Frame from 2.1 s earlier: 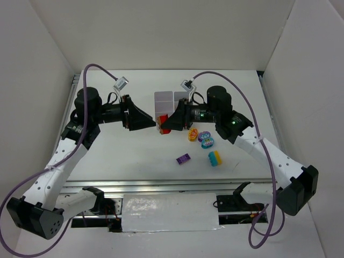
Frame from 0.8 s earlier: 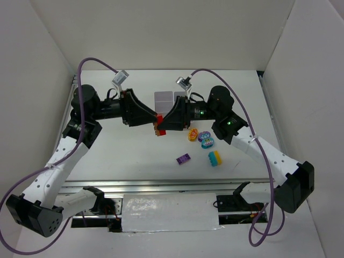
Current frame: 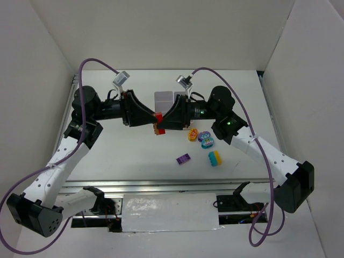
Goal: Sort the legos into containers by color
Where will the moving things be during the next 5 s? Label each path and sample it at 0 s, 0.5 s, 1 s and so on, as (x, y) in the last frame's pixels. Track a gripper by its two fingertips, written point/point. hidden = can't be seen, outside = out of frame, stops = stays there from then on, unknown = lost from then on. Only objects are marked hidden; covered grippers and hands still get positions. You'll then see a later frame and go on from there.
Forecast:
red lego brick: (160, 123) (164, 123) (170, 120) (179, 114) (188, 113) (185, 109) (183, 110) (182, 114) (182, 117) stops
brown lego plate: (155, 125) (157, 126) (158, 126) (155, 125) (152, 127) (151, 129) (151, 132) (151, 133) (151, 133) (151, 133) (154, 122)
robot's left gripper: (158, 117)/(158, 120) (159, 117)/(159, 120) (159, 121)/(158, 125) (155, 115)/(156, 119) (151, 120)/(153, 124) (151, 121)/(153, 125) (152, 124)/(153, 128) (152, 125)/(153, 129) (152, 126)/(153, 130) (152, 125)/(153, 129) (152, 108)/(154, 110)
robot's right gripper: (157, 125)/(157, 123) (160, 126)/(160, 123) (169, 122)/(168, 120) (179, 116)/(183, 116) (187, 114)/(192, 114) (182, 109)/(188, 108) (181, 109)/(186, 109) (181, 112)/(186, 111) (180, 113)/(187, 112) (178, 113)/(191, 112) (172, 114)/(183, 109)

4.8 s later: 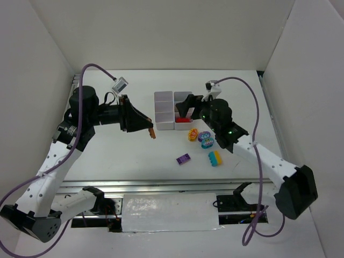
brown lego plate: (151, 128) (158, 115) (157, 119) (157, 120) (167, 123) (174, 113) (181, 112) stops
robot's left gripper: (151, 120)/(153, 124) (158, 107)/(158, 109) (159, 112)/(158, 114) (158, 112)/(158, 115) (128, 89)/(143, 86) (117, 106)/(134, 100) (113, 106)/(130, 100) (114, 106)/(131, 101) stops
robot's right gripper: (177, 104)/(192, 103) (168, 133)/(168, 123) (156, 125)/(154, 118) (152, 127)/(152, 124) (161, 127)/(164, 127) (169, 110)/(170, 115) (178, 107)/(179, 113) (179, 108)/(180, 114) (179, 105)/(180, 111) stops

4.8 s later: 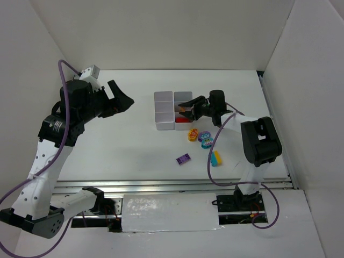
purple rectangular lego plate: (183, 159) (183, 159) (183, 159) (183, 159) (183, 159) (183, 159) (183, 159) (177, 153) (162, 109) (160, 89) hidden
robot's left gripper: (116, 105)/(133, 100) (116, 106)/(133, 101) (123, 114)/(141, 110) (124, 119)/(143, 115) (115, 117)/(133, 109) (111, 120)/(129, 112) (113, 120)/(131, 112) (113, 120)/(131, 114) (114, 117)/(131, 111) (119, 113)/(135, 111) (119, 115)/(136, 114)
robot's right gripper: (179, 105)/(180, 112) (180, 104)/(181, 112) (192, 87)/(203, 98) (196, 138)/(214, 140) (178, 164)/(195, 160) (172, 159)/(189, 160) (178, 156)/(191, 164) (183, 156)/(188, 159) (152, 95)/(157, 95) (157, 94)/(161, 90) (165, 98)/(168, 93)

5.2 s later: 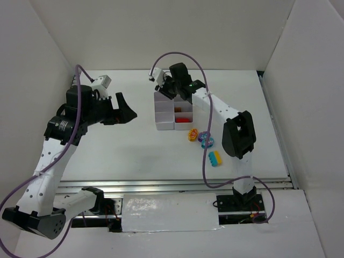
purple oval lego: (204, 136) (204, 136) (204, 136) (204, 136) (204, 136) (204, 136) (204, 136) (204, 136) hidden hidden (164, 119)
teal oval lego: (207, 143) (207, 143) (207, 143) (207, 143) (207, 143) (207, 143) (207, 143) (207, 143) (207, 142) (205, 132) (170, 128)
robot's left gripper: (120, 115)/(136, 114) (120, 116)/(136, 115) (121, 116)/(137, 116) (121, 116)/(137, 116) (121, 115)/(137, 115) (119, 110)/(136, 109) (119, 113)/(136, 109) (123, 117)/(139, 113) (123, 119)/(139, 115) (126, 119)/(142, 115) (147, 108)/(158, 104)
robot's right gripper: (163, 93)/(165, 88) (160, 91)/(162, 86) (160, 95)/(162, 90) (159, 97)/(163, 90) (158, 98)/(163, 90) (181, 76)/(199, 75) (201, 134)/(217, 137) (200, 143)/(217, 143) (201, 142)/(213, 142) (201, 130)/(213, 130) (163, 127)/(174, 123)

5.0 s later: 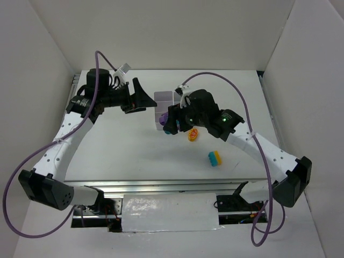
purple oval lego: (164, 119) (155, 118) (156, 119) (151, 106) (149, 94) (159, 89) (166, 88) hidden hidden hidden (162, 101)
teal oval lego: (170, 128) (161, 127) (163, 128) (173, 134) hidden (203, 137) (203, 137) (204, 138) (204, 138) (204, 138) (201, 133)
robot's left gripper: (146, 109)/(156, 104) (151, 116)/(161, 112) (157, 117)/(161, 115) (148, 106)/(153, 104) (145, 92)/(151, 91) (151, 82)/(157, 86) (162, 85)/(165, 92) (161, 89)/(164, 96) (161, 91)/(164, 97) (159, 87)/(166, 102) (155, 80)/(166, 94)
robot's right gripper: (165, 127)/(176, 123) (156, 128)/(167, 122) (157, 128)/(169, 122) (165, 133)/(176, 127) (183, 128)/(196, 125) (196, 132)/(208, 129) (198, 135)/(211, 132) (199, 135)/(212, 132) (200, 136)/(213, 132) (200, 136)/(213, 132) (197, 133)/(209, 130)

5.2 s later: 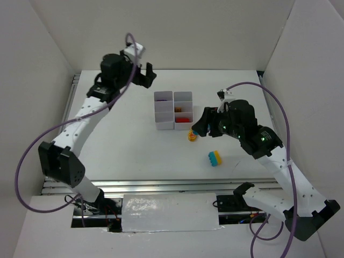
teal oval lego: (198, 130) (184, 117) (163, 104) (162, 104) (162, 106) (161, 108) (161, 108) (162, 110) hidden hidden (164, 111)
robot's left gripper: (140, 66)/(156, 75) (152, 98)/(158, 103) (113, 97)/(130, 93) (105, 113)/(123, 108) (106, 113)/(124, 109) (106, 114)/(125, 109) (107, 113)/(125, 110) (107, 113)/(125, 109) (108, 112)/(126, 109) (108, 113)/(126, 109) (111, 114)/(129, 110)
robot's right gripper: (193, 127)/(205, 126) (182, 114)/(193, 116) (158, 97)/(170, 99) (159, 100)/(172, 102) (160, 104)/(172, 105) (160, 106)/(172, 107) (159, 106)/(171, 107) (158, 106)/(170, 107) (157, 106)/(170, 107) (172, 104)/(188, 106) (204, 159)/(221, 164)

